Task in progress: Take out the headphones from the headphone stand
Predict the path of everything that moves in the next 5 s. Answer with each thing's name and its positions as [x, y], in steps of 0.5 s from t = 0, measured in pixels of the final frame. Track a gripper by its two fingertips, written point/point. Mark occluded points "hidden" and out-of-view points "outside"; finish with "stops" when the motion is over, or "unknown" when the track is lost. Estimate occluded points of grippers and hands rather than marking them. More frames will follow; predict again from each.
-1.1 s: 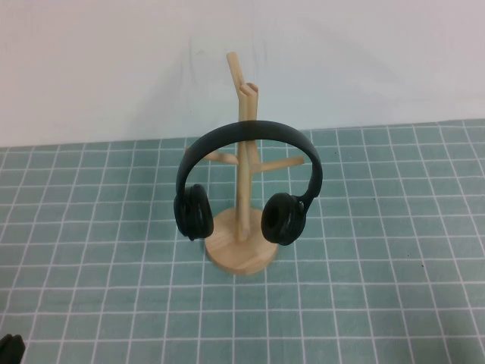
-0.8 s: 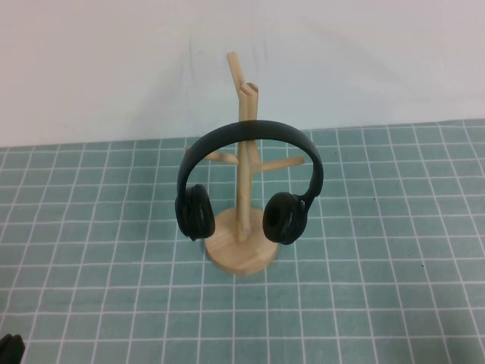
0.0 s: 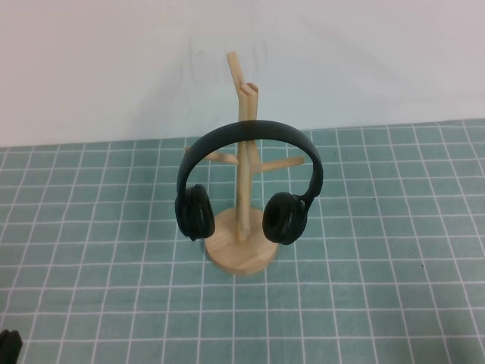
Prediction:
black headphones: [249, 182] [249, 182] [249, 182] [249, 182] [249, 182] [250, 183] [253, 184] [240, 184] [223, 219] [207, 262] [188, 279]
black robot gripper: [5, 331]/[15, 332] outside outside [148, 155]/[163, 199] [178, 150]/[189, 193] [202, 141]/[209, 180] [209, 132]/[213, 164] [211, 134]/[212, 150] [192, 144]/[194, 158] [168, 155]/[171, 171] [152, 190]/[153, 204]

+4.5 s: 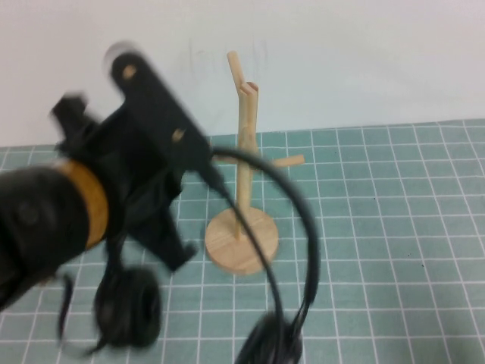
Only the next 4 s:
black headphones: [207, 262] [188, 279] [169, 297] [154, 311] [153, 314] stops
black robot gripper: [168, 155]/[171, 171] [152, 190]/[153, 204] [136, 224]/[136, 236] [123, 252]/[121, 262] outside outside outside outside outside

